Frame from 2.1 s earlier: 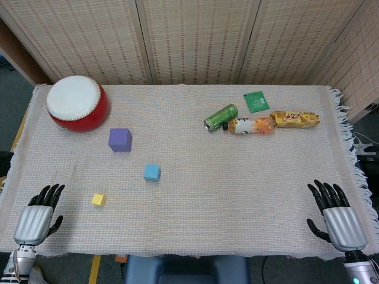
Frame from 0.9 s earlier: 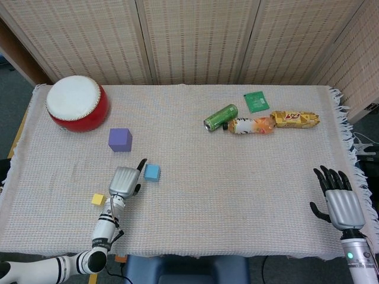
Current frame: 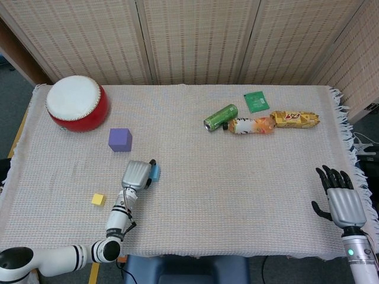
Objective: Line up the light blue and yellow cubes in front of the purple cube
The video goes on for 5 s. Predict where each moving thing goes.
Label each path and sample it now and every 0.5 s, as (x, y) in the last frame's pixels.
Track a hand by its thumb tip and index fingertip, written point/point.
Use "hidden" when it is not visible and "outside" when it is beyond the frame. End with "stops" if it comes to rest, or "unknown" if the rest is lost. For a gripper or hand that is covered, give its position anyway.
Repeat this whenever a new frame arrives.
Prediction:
light blue cube: (152, 173) (134, 164) (122, 162) (119, 160) (120, 160) (120, 160) (120, 160) (120, 159) (120, 157) stops
left robot hand: (150, 179)/(154, 162) (133, 170)/(135, 153) (121, 168)/(123, 151) (118, 166)/(120, 149) (121, 167)/(123, 148) (124, 171)/(126, 152) (121, 184)/(124, 168) (116, 184)/(120, 165) (115, 183)/(119, 163) (117, 183)/(122, 162) (113, 190)/(119, 169)

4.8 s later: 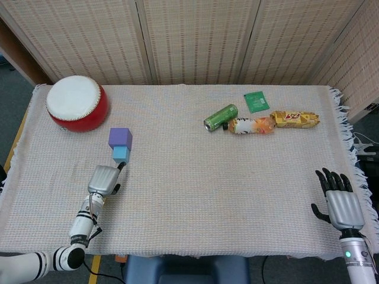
yellow cube: (99, 200) (99, 200) (99, 200) (104, 196) (115, 183) (123, 173) (125, 171) stops
left robot hand: (119, 184)/(125, 163) (105, 200)/(110, 179) (98, 206)/(102, 188) (101, 201)/(104, 187) (113, 188)/(114, 174) (121, 178)/(122, 164) (122, 176)/(124, 162) (123, 178)/(127, 163) (128, 184)/(133, 167) (128, 188)/(134, 170) (124, 187)/(129, 170)

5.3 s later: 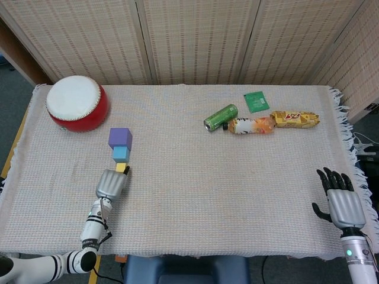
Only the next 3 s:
left robot hand: (123, 185)/(129, 167) (124, 187)/(131, 166) (119, 191)/(125, 171) (115, 192)/(120, 173) (114, 191)/(119, 172) (113, 189)/(117, 169) (113, 189)/(118, 169)

